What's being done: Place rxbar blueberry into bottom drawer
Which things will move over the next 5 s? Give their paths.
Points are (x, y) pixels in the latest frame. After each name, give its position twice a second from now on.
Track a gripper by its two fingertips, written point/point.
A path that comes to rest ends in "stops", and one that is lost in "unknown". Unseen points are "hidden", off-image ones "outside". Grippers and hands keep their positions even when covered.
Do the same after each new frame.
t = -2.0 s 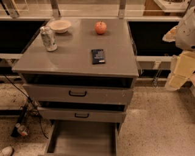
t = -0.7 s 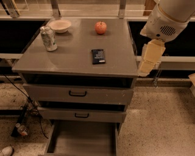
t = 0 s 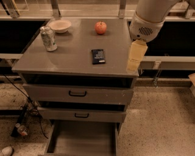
robot gripper with yellow fingers: (131, 72)/(130, 65) (127, 70)/(126, 63) (125, 69)/(124, 62) (119, 67)/(119, 60) (119, 66)/(119, 59) (119, 65)/(118, 59) (116, 65)/(115, 58) (110, 62)/(109, 55) (101, 57)/(100, 50) (100, 58)/(99, 50) (97, 60)/(97, 51)

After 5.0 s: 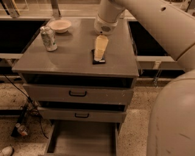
robot gripper with yellow fingers: (97, 60)/(97, 51) (96, 62)/(96, 51) (95, 64)/(96, 52) (95, 65)/(96, 52) (95, 68)/(96, 53) (96, 68)/(96, 54) (97, 69)/(98, 54) (97, 67)/(97, 57) (96, 66)/(97, 59) stops

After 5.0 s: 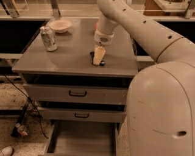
dark blue rxbar: (97, 58) (104, 53) (113, 51) (124, 55) (136, 70) (135, 70) (125, 78) (118, 89) (115, 97) (109, 107) (104, 117)
robot gripper with yellow fingers: (96, 64)/(97, 59) (102, 59)/(103, 55) (111, 58)/(112, 53) (121, 64)/(121, 58) (131, 79)/(130, 70) (129, 78)/(129, 70) (119, 87)/(120, 78) (113, 98)/(114, 89) (110, 105)/(110, 97) (105, 114)/(105, 107) (100, 123)/(101, 117)

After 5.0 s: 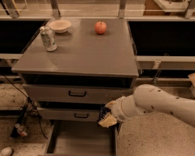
dark blue rxbar: (104, 117) (100, 125) (97, 127) (96, 129) (94, 131) (94, 132) (95, 134) (95, 134) (94, 134) (94, 135) (96, 136)
robot gripper with yellow fingers: (100, 123)/(101, 117) (95, 131)/(96, 126) (94, 133)/(94, 127) (92, 134)/(93, 129) (90, 136)/(91, 132) (91, 137)/(91, 132) (91, 138)/(92, 134) (91, 138)/(91, 134) (90, 138)/(91, 134) (90, 138)/(91, 135) (92, 140)/(92, 136)

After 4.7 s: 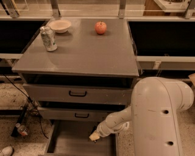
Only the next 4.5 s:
dark blue rxbar: (94, 135) (97, 137) (97, 138) (97, 141) (98, 146) (98, 146) (98, 147) stops
robot gripper with yellow fingers: (90, 139)/(91, 135) (92, 140)/(93, 137) (92, 142)/(93, 138) (92, 144)/(93, 141) (93, 149)/(94, 145) (93, 149)/(94, 145) (93, 150)/(94, 146) (94, 151)/(94, 146) (93, 151)/(94, 145) (93, 151)/(94, 144)

